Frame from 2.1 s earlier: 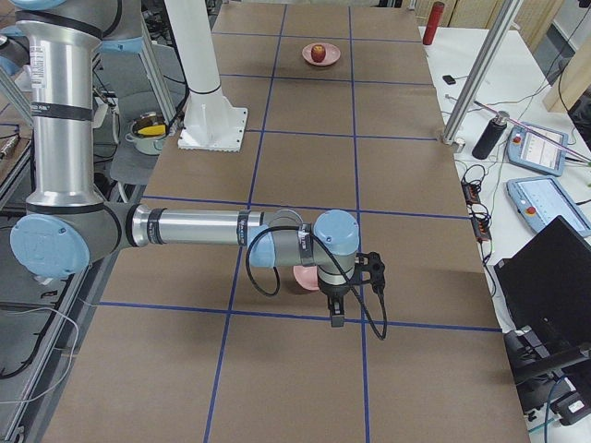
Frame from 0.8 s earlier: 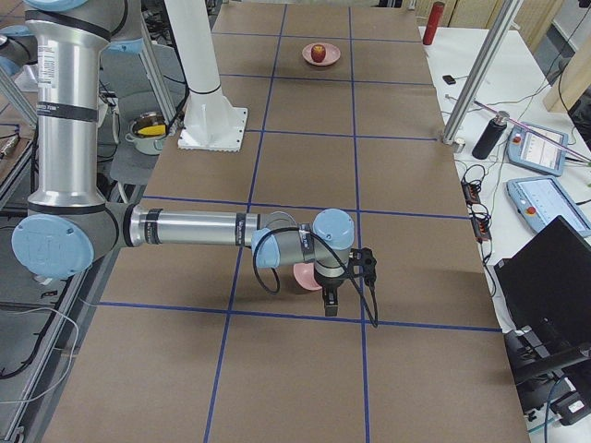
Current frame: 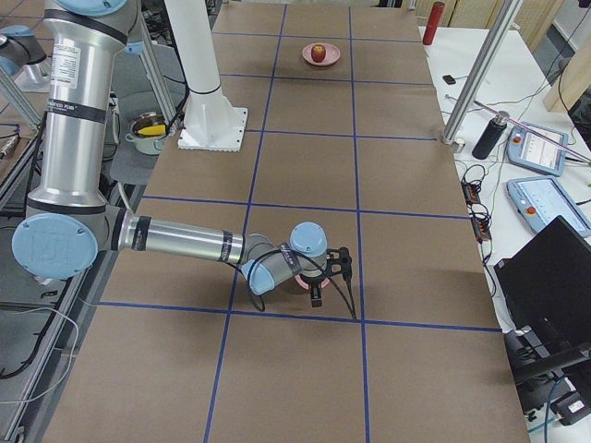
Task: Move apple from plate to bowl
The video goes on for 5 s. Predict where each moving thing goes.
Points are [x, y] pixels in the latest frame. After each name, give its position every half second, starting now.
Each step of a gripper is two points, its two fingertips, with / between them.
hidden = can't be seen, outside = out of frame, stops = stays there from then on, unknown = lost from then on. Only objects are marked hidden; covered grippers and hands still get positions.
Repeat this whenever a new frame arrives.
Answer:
pink bowl: [310, 276] [310, 272] [328, 242] [340, 194] [341, 141] [334, 125] [327, 124] stops
robot's left gripper: outside outside outside outside outside outside outside outside outside outside [338, 1]/[335, 7]
robot's right gripper: [313, 273]/[316, 300] [310, 284]/[311, 289] [327, 259]/[327, 261] [351, 189]/[351, 190] [337, 141]/[337, 142] [327, 134]/[327, 134] [322, 134]/[322, 135] [326, 126]/[324, 137] [350, 116]/[345, 135] [375, 149]/[375, 170] [373, 203]/[378, 228]

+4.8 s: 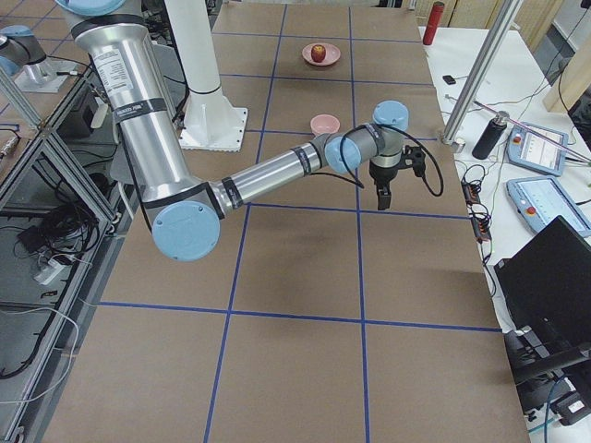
red and yellow apple: [318, 54] [318, 54] [318, 54] [318, 54] [318, 54] [322, 56] [329, 59] [335, 63] [328, 93] [322, 119] [324, 123]
robot's left gripper: outside/[335, 0] [334, 16]/[331, 23] [322, 40]/[319, 48] [318, 47]/[314, 56] [318, 53]/[315, 62] [319, 56]/[316, 64] [320, 55]/[317, 61] [334, 66]/[333, 74] [328, 100]/[330, 110] [322, 120]/[324, 131] [322, 123]/[324, 133]
robot's right gripper: [377, 184]/[381, 207] [355, 244]/[363, 272] [342, 262]/[350, 291] stops

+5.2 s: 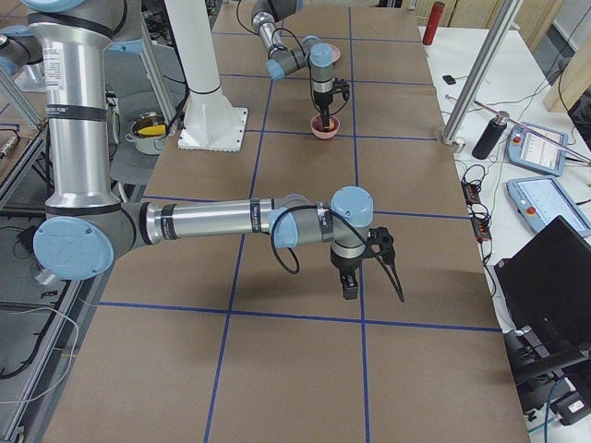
robot's left gripper: [322, 121]/[324, 133] [322, 118]/[324, 130] [330, 90]/[329, 102] [345, 42]/[343, 53] [343, 9]/[340, 18] outside/[323, 5] outside/[323, 1] stops
robot's right gripper: [340, 264]/[347, 294] [340, 265]/[347, 295] [335, 272]/[340, 303] [329, 281]/[331, 312] [329, 281]/[331, 313] [329, 282]/[331, 313] [329, 281]/[331, 312] stops

